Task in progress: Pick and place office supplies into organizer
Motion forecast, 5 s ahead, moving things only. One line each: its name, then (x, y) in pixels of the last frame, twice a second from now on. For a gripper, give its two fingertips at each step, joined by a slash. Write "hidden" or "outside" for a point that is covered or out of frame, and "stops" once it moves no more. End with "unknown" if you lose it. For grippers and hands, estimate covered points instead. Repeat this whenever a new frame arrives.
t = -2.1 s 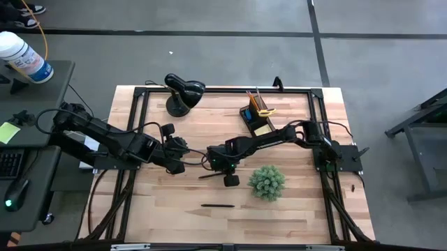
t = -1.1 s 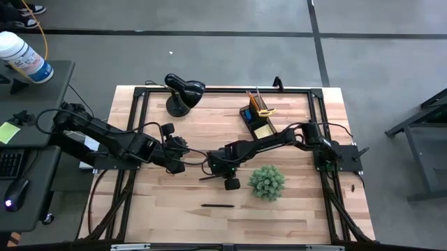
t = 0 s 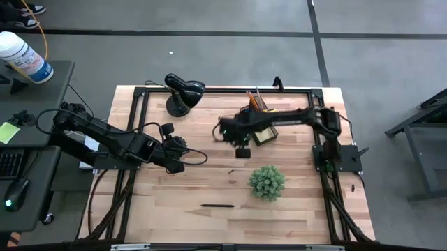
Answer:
dark slim pen: hidden (263, 104) (266, 102) (268, 101) (268, 99) (269, 97) (269, 100) (265, 107) (263, 105) (261, 104) (258, 105)
robot's right gripper: (236, 144)/(236, 143) (267, 111)/(267, 110) (278, 105)/(279, 104) (271, 111)/(272, 111) (267, 106)/(267, 106) (265, 102)/(266, 102) (266, 102)/(267, 103) (269, 117)/(270, 118) (268, 112)/(269, 113) (268, 112)/(271, 114) (260, 108)/(263, 107)

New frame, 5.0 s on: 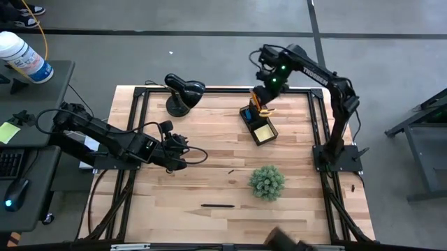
robot's left gripper: (187, 138)/(188, 140) (187, 151)/(188, 153) (188, 170)/(188, 172) (177, 189)/(176, 191) (171, 195)/(170, 197) (173, 196)/(172, 198) stops
robot's right gripper: (260, 108)/(263, 107) (231, 124)/(232, 121) (223, 156)/(223, 151) (221, 203)/(221, 197) (226, 211)/(227, 207) (235, 212)/(235, 208) (233, 209)/(233, 205) stops

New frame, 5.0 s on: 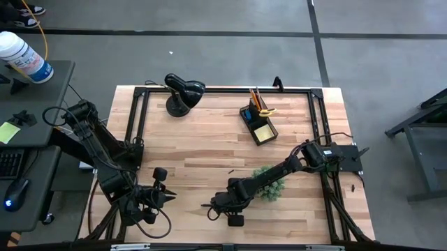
robot's right gripper: (232, 208)/(232, 206) (232, 207)/(232, 207) (230, 208)/(230, 208) (230, 210)/(230, 208) (227, 211)/(227, 208) (229, 214)/(229, 214) (231, 210)/(231, 210) (223, 204)/(223, 203) (209, 201)/(210, 198) stops

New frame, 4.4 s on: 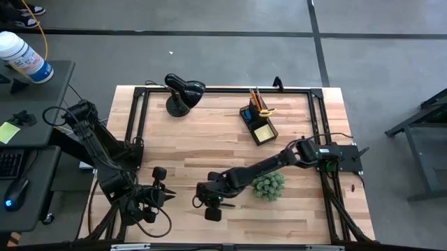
black pen: (219, 204) (220, 203) (220, 203) (220, 202) (225, 203) hidden (240, 139) hidden hidden hidden hidden
robot's left gripper: (175, 194)/(175, 196) (174, 195)/(174, 197) (174, 195)/(174, 197) (174, 193)/(174, 196) (174, 193)/(174, 195) (174, 192)/(173, 195) (174, 192)/(173, 195) (178, 183)/(178, 185) (194, 170)/(194, 172) stops
robot's right gripper: (206, 205)/(206, 202) (205, 204)/(205, 201) (206, 204)/(206, 199) (206, 205)/(207, 203) (210, 206)/(210, 205) (213, 195)/(213, 194) (222, 120)/(222, 120) (228, 101)/(228, 100) (232, 100)/(232, 100) (234, 114)/(235, 113) (241, 116)/(241, 116)

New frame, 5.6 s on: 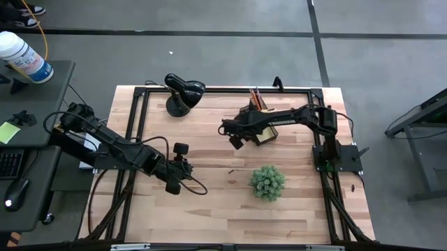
robot's left gripper: (193, 168)/(192, 170) (193, 168)/(193, 170) (192, 168)/(192, 170) (192, 167)/(192, 169) (194, 162)/(194, 164) (199, 155)/(199, 157) stops

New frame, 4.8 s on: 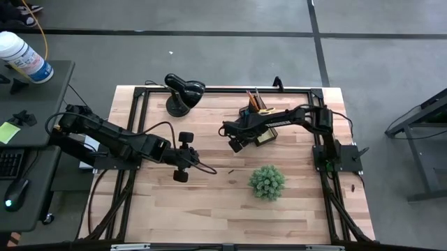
black pen: (247, 135) (246, 135) (246, 135) (242, 132) (238, 128) (233, 119) hidden hidden hidden (203, 120) (198, 118)
robot's right gripper: (245, 141)/(250, 138) (246, 141)/(248, 139) (246, 140)/(248, 139) (246, 140)/(248, 139) (242, 136)/(244, 136) (239, 129)/(240, 128) (247, 108)/(248, 106) (265, 101)/(266, 100) (266, 105)/(267, 104) (258, 91)/(258, 91) (261, 103)/(261, 103)

